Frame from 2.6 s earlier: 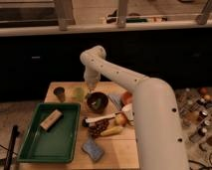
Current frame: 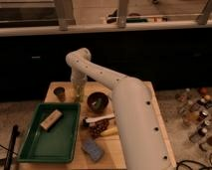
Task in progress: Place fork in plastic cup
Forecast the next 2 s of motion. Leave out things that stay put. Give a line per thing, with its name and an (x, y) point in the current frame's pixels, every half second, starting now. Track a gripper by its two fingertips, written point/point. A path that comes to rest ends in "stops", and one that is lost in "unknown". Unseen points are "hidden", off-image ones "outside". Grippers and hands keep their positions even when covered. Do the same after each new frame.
robot's right gripper: (79, 94)/(78, 94) (77, 94)/(76, 94) (78, 95)/(74, 94) (85, 95)/(69, 94) (88, 94)/(67, 93)

